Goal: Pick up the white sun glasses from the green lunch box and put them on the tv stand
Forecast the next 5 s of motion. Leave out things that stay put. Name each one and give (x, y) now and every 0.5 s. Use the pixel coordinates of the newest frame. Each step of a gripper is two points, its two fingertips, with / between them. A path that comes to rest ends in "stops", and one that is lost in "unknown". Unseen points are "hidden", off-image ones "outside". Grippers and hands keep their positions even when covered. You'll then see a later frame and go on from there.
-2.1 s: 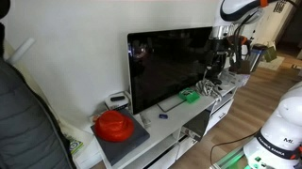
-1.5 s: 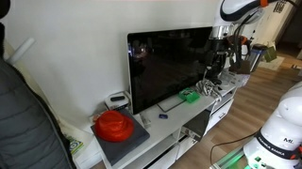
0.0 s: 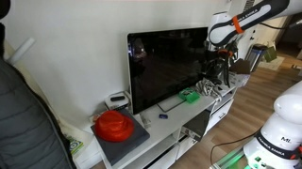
gripper: (212, 72)/(205, 76) (208, 78)/(203, 84) (207, 79)/(202, 85) (203, 78)/(199, 84) (199, 82)/(198, 88) (196, 83)/(196, 90) (195, 83)/(195, 90) (193, 84)/(194, 91) (191, 86)/(191, 91) (187, 90)/(187, 92) (187, 90)/(188, 93)

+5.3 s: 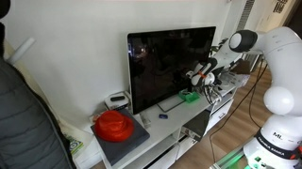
white sunglasses: (187, 93) (188, 92) (188, 91) (187, 92) (179, 96) (176, 99) (172, 103) (167, 109) (162, 115) (160, 118) (158, 120)
gripper: (188, 91)/(188, 92) (188, 90)/(188, 90) (188, 88)/(188, 89) (191, 88)/(192, 89) (178, 93)/(179, 94) (175, 96)/(175, 97) (172, 100)/(173, 101) (165, 106)/(166, 107) (160, 112)/(161, 113) (159, 115)/(160, 116) (157, 118)/(157, 119)

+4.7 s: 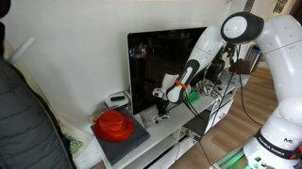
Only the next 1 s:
white sunglasses: (159, 119) (157, 120) (154, 122)

